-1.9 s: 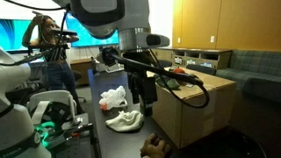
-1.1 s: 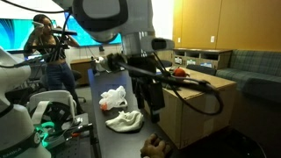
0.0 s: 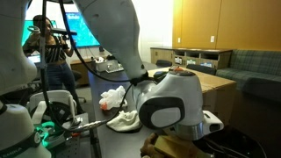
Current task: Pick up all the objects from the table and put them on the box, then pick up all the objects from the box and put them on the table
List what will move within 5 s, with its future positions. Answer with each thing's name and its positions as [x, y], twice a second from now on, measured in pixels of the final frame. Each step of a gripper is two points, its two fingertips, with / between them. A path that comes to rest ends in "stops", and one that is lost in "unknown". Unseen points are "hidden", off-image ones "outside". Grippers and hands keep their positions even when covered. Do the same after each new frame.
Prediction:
gripper: outside outside outside outside outside outside outside outside/[148, 156] outside/[144, 155] outside outside

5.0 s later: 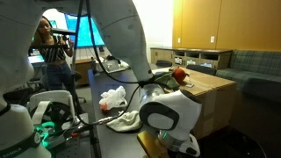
brown plush animal: hidden hidden hidden hidden [239, 89] [247, 78] [237, 66] [206, 60] [191, 60] [188, 62] [189, 67]
gripper: outside outside outside outside [230, 118]/[228, 117] [254, 87]/[253, 87] [241, 75]/[240, 75] [206, 67]/[205, 67] [189, 65]/[188, 65] [193, 63]/[185, 63] [205, 60]/[187, 62]

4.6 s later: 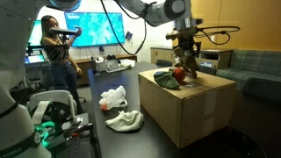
brown plush animal: [187, 63] [189, 68] [191, 73] [193, 76] [195, 78] [196, 79] stops
gripper: [195, 62]/[185, 63] [206, 60]/[188, 62] [207, 56]/[187, 59] [196, 62]/[179, 63] [185, 82]/[170, 80] [182, 79]/[168, 77] [182, 69]/[168, 68] [179, 68]/[166, 65] [187, 72]/[174, 71] [186, 74]/[172, 74] [181, 76]/[174, 76]

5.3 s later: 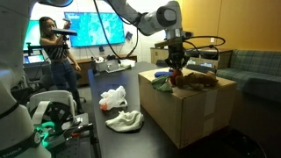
red plush radish with green leaves: [168, 81] [171, 80] [159, 95] [141, 119] [142, 141] [140, 151] stops
gripper: [180, 75]/[178, 76] [181, 69]/[179, 70] [171, 83]/[168, 83] [157, 108]/[155, 107] [157, 135]/[155, 133] [155, 152]/[154, 150] outside/[153, 147] [151, 155]/[146, 138] [155, 138]/[149, 126] [157, 99]/[150, 93] [156, 66]/[149, 66]

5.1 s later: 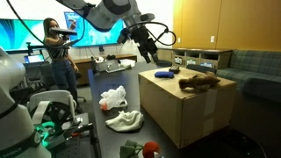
gripper: [157, 62]/[150, 63] [166, 51]/[157, 54] [172, 55]/[162, 58] [174, 60]/[163, 63] [179, 64]/[169, 66] [186, 67]/[175, 69] [188, 66]/[175, 69] [184, 65]/[171, 69] [183, 65]/[170, 69] [184, 68]/[171, 70] [186, 70]/[172, 71]

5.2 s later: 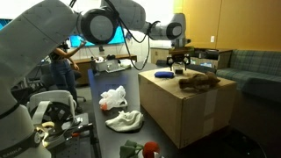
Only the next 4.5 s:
small black rectangular block: [178, 70] [178, 70] [179, 69] [181, 66] [184, 57] [181, 62] [171, 75] [156, 91] [141, 109] [130, 122]
gripper: [186, 70]/[172, 71] [185, 73]/[173, 73] [184, 72]/[176, 73] [186, 70]/[178, 70] [190, 61]/[181, 63] [188, 66]/[177, 67] [175, 79]/[165, 78] [156, 97]/[149, 92] [131, 124]/[127, 116] [124, 129]/[120, 120]

